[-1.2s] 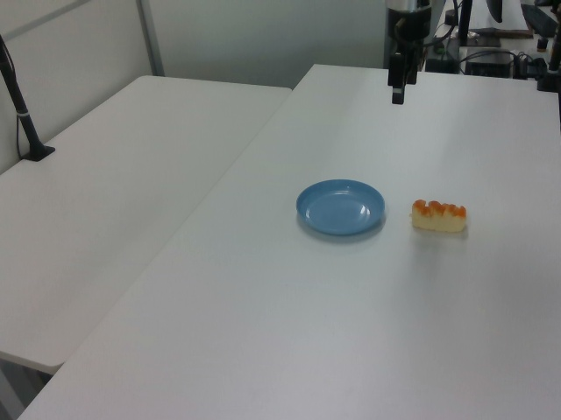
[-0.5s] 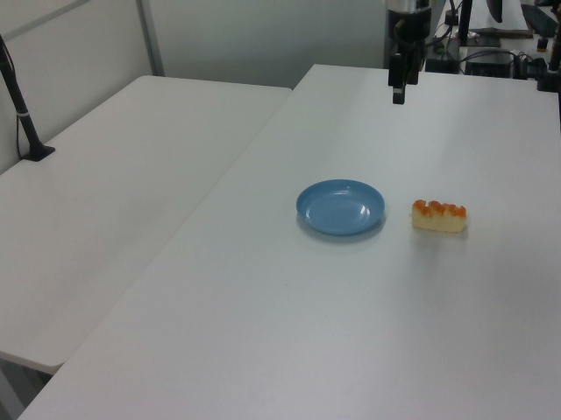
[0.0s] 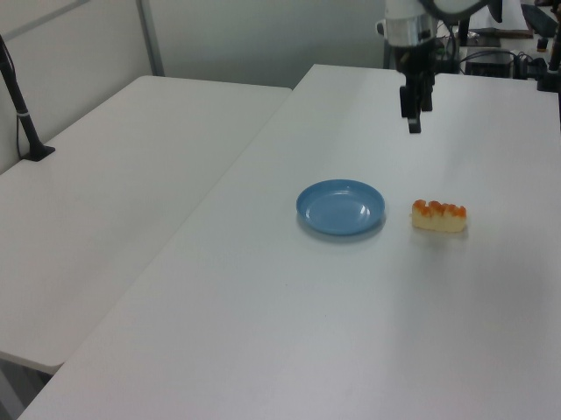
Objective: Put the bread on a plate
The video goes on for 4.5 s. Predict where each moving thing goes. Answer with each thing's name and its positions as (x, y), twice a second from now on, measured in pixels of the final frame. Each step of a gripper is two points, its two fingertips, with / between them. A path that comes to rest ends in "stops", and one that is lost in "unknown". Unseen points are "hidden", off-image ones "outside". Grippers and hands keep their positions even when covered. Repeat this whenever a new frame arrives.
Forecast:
bread loaf: (438, 217) (438, 217) (438, 217) (436, 208) (419, 165) (382, 137) (353, 172) (344, 201) (342, 207) (342, 207)
gripper: (426, 114)/(416, 134) (431, 167)/(424, 191) (444, 201)/(441, 226) (439, 215)/(437, 227) (423, 166)/(422, 170) (385, 129)/(383, 134) (350, 177)/(345, 183) (353, 186)/(340, 205) (351, 145)/(331, 164) (408, 81)/(388, 98)

